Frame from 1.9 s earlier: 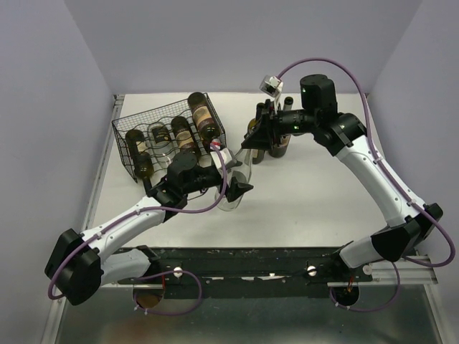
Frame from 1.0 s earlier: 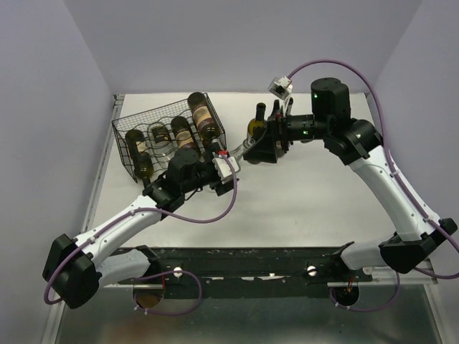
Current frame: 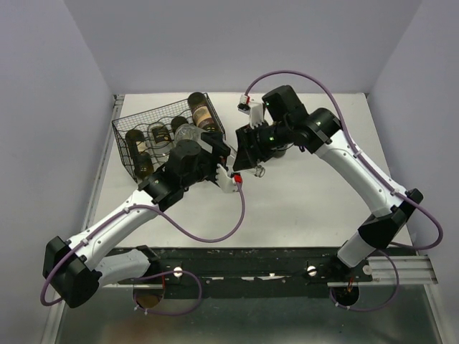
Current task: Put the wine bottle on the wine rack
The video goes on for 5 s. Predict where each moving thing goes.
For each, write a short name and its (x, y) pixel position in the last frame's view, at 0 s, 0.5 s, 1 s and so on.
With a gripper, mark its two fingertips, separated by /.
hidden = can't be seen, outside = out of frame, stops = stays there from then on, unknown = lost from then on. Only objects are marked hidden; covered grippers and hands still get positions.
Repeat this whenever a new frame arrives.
clear glass bottle: (212, 147) (212, 147) (212, 146) (223, 134) (219, 126) (196, 128) (185, 131) (182, 129) (182, 132) stops
robot's left gripper: (222, 134)/(218, 156) (220, 135)/(216, 157) (220, 133)/(216, 155) (213, 137)/(209, 157) (182, 131)/(198, 153) (142, 129)/(175, 140) (138, 136)/(171, 145) (137, 138)/(170, 147) (135, 139)/(169, 148) (133, 139)/(166, 147) (143, 135)/(176, 143)
robot's right gripper: (234, 168)/(245, 161) (231, 174)/(239, 169) (232, 173)/(240, 168) (234, 167)/(243, 162) (231, 153)/(241, 149) (198, 160)/(208, 158) (191, 158)/(200, 157) (185, 156)/(194, 154) (174, 144)/(195, 142) (187, 111)/(213, 107) (236, 98)/(264, 97)

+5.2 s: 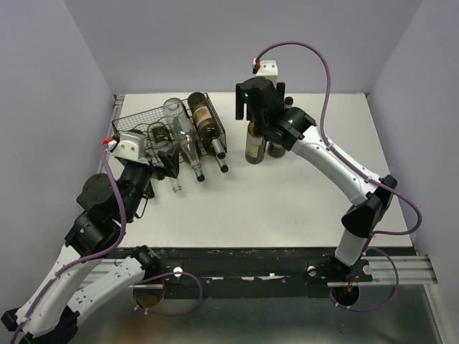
green wine bottle with black neck and cream label: (257, 136) (257, 136) (257, 136) (254, 140) (249, 154) (242, 160) (237, 156) (230, 147) (225, 142) (223, 140) (220, 136)
robot's left gripper: (147, 135)/(179, 143) (148, 138)/(179, 145) (153, 140)/(183, 148) (187, 153)/(211, 166) (222, 156)/(240, 175) (235, 163)/(248, 185) (234, 159)/(245, 179) (212, 129)/(224, 151) (214, 121)/(213, 139) (217, 123)/(213, 140) (216, 118)/(213, 136)
robot's right gripper: (244, 104)/(270, 104) (252, 112)/(268, 111) (256, 111)/(264, 111) (252, 118)/(261, 116) (252, 125)/(259, 120) (244, 133)/(249, 127) (246, 133)/(250, 126) (253, 133)/(268, 113) (256, 140)/(272, 123) (249, 164)/(262, 153) (245, 171)/(249, 167)

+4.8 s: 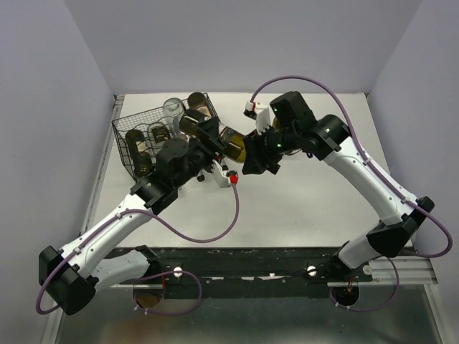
green wine bottle with black neck and cream label: (222, 139) (219, 132) (213, 107) (173, 127) (157, 129) (156, 132) (157, 136) stops
robot's left gripper: (218, 120)/(214, 137) (213, 112)/(212, 133) (184, 118)/(194, 136) (113, 109)/(153, 121) (127, 121)/(164, 136) (127, 123)/(164, 139) (126, 123)/(163, 139) (123, 125)/(160, 139) (115, 123)/(153, 137) (115, 122)/(154, 135) (118, 120)/(157, 133)
robot's right gripper: (243, 171)/(254, 162) (242, 170)/(247, 165) (230, 146)/(237, 143) (181, 165)/(187, 164) (157, 168)/(163, 168) (153, 167)/(160, 167) (153, 168)/(160, 168) (147, 165)/(163, 166) (148, 160)/(167, 161) (157, 148)/(178, 148) (218, 88)/(244, 88)

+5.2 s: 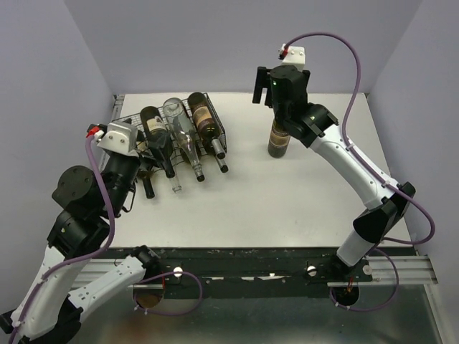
green wine bottle with silver neck and brown label: (281, 131) (281, 131) (275, 133) (270, 134) (253, 149) (245, 151) (235, 140) (235, 145) (227, 141) (222, 140) (222, 130)
robot's left gripper: (134, 119)/(169, 130) (174, 129)/(203, 137) (185, 132)/(213, 142) (210, 137)/(232, 153) (233, 147)/(249, 166) (239, 147)/(251, 165) (226, 133)/(237, 155) (221, 124)/(225, 148) (219, 119)/(217, 140) (218, 118)/(215, 139) (213, 117)/(211, 140)
robot's right gripper: (261, 87)/(288, 89) (280, 97)/(304, 99) (284, 104)/(292, 104) (273, 104)/(282, 104) (262, 115)/(268, 114) (256, 113)/(261, 111) (252, 119)/(264, 111) (256, 130)/(269, 118) (247, 160)/(260, 146) (243, 167)/(251, 158) (242, 163)/(248, 159)

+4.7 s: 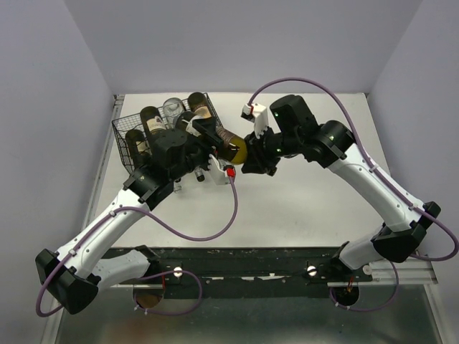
green wine bottle with silver neck and brown label: (220, 140) (224, 122) (231, 102) (190, 111) (135, 130) (127, 127) (126, 132) (128, 137) stops
robot's left gripper: (216, 119)/(213, 140) (209, 115)/(211, 138) (173, 115)/(199, 138) (124, 114)/(162, 129) (112, 122)/(149, 136) (94, 149)/(129, 164) (110, 152)/(144, 167) stops
robot's right gripper: (244, 167)/(249, 163) (245, 152)/(252, 149) (239, 138)/(247, 136) (192, 159)/(199, 156) (144, 169)/(151, 167) (124, 160)/(132, 159) (125, 167)/(132, 166) (127, 172)/(135, 171) (131, 170)/(138, 169) stops

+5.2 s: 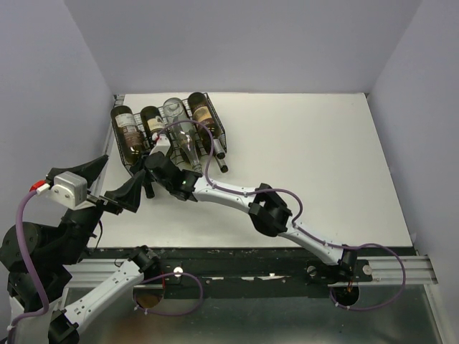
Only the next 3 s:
robot's left gripper: (109, 155)/(143, 169) (108, 155)/(143, 168) (108, 155)/(143, 169) (106, 156)/(141, 168) (106, 156)/(141, 168) (122, 158)/(153, 176) (142, 158)/(171, 169)
robot's right gripper: (132, 170)/(139, 169) (132, 171)/(139, 171) (129, 170)/(140, 170) (125, 167)/(144, 168) (130, 159)/(151, 161) (160, 143)/(183, 145) (258, 109)/(286, 115)

